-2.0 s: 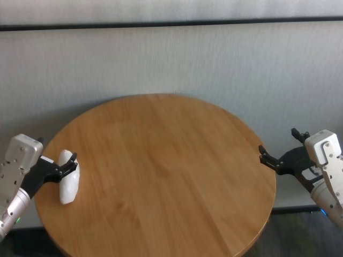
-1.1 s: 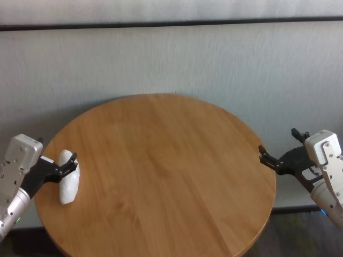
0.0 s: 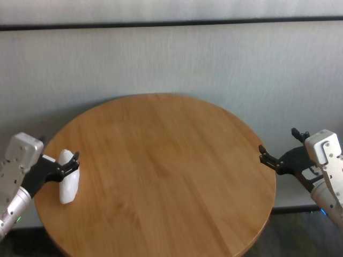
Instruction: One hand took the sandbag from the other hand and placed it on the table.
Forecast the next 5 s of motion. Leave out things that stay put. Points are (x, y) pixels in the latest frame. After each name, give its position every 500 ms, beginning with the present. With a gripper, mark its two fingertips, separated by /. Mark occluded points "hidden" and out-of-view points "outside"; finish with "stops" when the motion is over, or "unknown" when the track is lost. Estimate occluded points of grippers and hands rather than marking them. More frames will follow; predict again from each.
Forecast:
robot's left gripper: (45, 134)/(76, 149) (47, 144)/(79, 156) (50, 153)/(84, 160) (55, 159)/(88, 165) (54, 164)/(86, 169) (53, 166)/(85, 171) (53, 171)/(85, 176) (52, 174)/(83, 179) (52, 171)/(83, 178) stops

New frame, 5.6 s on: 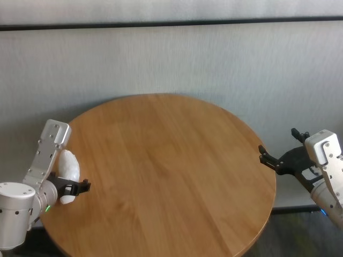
white sandbag: (69, 177) (69, 177) (70, 176) (70, 176) (70, 175) (78, 168) (100, 144) (132, 123) (165, 114) (181, 113) (182, 114)
robot's left gripper: (55, 169)/(84, 177) (58, 170)/(82, 176) (62, 171)/(78, 175) (63, 171)/(76, 174) (64, 171)/(75, 174) (70, 166)/(81, 169) (91, 145)/(102, 149) (123, 120)/(134, 126) (157, 110)/(166, 118) (171, 108)/(180, 117) (173, 109)/(182, 118)

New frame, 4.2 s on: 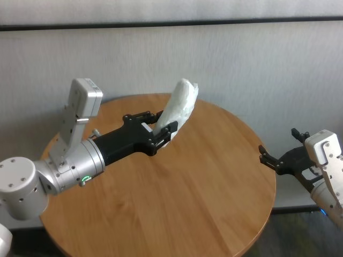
robot's left gripper: (165, 109)/(174, 117) (172, 109)/(182, 118) stops
robot's right gripper: (259, 148)/(289, 133) (259, 148)/(289, 133) (259, 148)/(289, 133) (258, 148)/(288, 133) (253, 140)/(282, 126) (244, 125)/(271, 114) (234, 111)/(254, 111) (230, 93)/(238, 105) (217, 91)/(222, 105) (200, 94)/(207, 107) (187, 96)/(195, 107)

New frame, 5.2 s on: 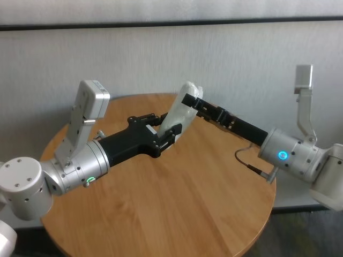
robot's right gripper: (183, 96)/(192, 108) (177, 100)/(186, 111) (174, 104)/(184, 114) (174, 104)/(184, 114) (173, 101)/(183, 112) (170, 100)/(181, 110) (170, 100)/(180, 109) (171, 101)/(178, 108) stops

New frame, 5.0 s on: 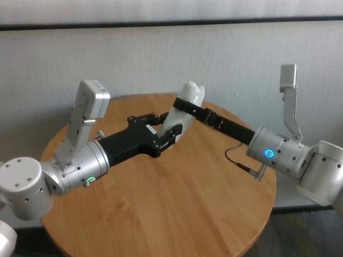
white sandbag: (183, 115) (185, 115) (192, 113) (202, 111) (212, 112) (218, 114) (221, 118) (222, 116) (231, 116) (249, 119) (256, 126)
robot's left gripper: (172, 109)/(183, 120) (168, 105)/(186, 122) (158, 99)/(183, 120) (150, 99)/(177, 118) (133, 103)/(162, 118) (99, 109)/(131, 120) (89, 115)/(122, 124) (95, 116)/(128, 125) stops
robot's right gripper: (174, 101)/(180, 107) (176, 102)/(182, 107) (181, 101)/(189, 105) (193, 98)/(201, 102) (204, 100)/(213, 104) (211, 102)/(219, 106) (213, 105)/(221, 109) (214, 105)/(223, 108) (222, 105)/(231, 108) (237, 109)/(247, 110) (247, 115)/(258, 116)

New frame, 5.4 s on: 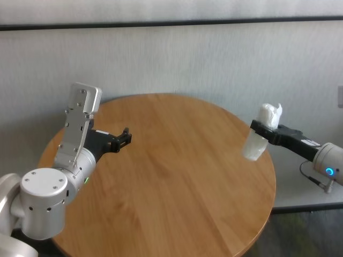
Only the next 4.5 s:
white sandbag: (262, 132) (257, 138) (248, 146) (245, 149) (245, 149) (232, 152) (227, 155) stops
robot's right gripper: (250, 123)/(261, 123) (245, 131)/(257, 131) (238, 138)/(249, 137) (235, 142)/(246, 141) (234, 142)/(246, 141) (232, 142)/(247, 140) (230, 142)/(250, 140) (227, 137)/(247, 135) (211, 121)/(231, 117) (181, 109)/(202, 102)

